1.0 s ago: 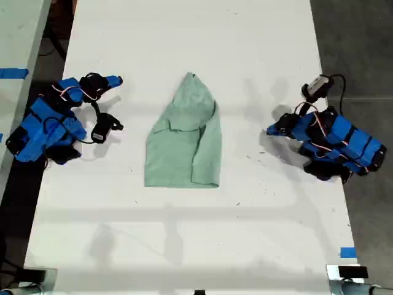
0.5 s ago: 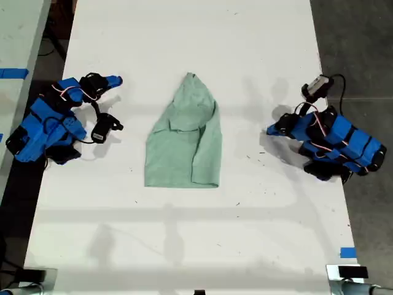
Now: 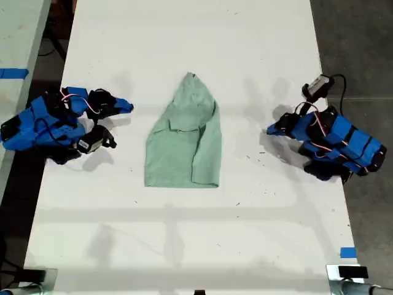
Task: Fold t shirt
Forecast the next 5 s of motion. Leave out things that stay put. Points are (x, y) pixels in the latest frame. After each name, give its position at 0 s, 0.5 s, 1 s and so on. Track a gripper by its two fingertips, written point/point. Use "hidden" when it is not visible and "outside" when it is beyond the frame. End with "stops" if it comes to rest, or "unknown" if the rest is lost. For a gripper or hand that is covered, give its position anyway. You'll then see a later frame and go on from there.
green cloth shirt: (185, 140) (185, 140) (185, 140) (187, 141) (193, 140) (202, 139) stops
robot's left gripper: (130, 104)/(130, 104) (144, 144)/(153, 142) (155, 154)/(161, 153) (159, 152)/(159, 152) (187, 147)/(187, 147) (211, 152)/(211, 152) (210, 149)/(216, 151) (160, 72)/(160, 72) (133, 92)/(133, 92) (132, 93)/(132, 93) (129, 92)/(129, 92)

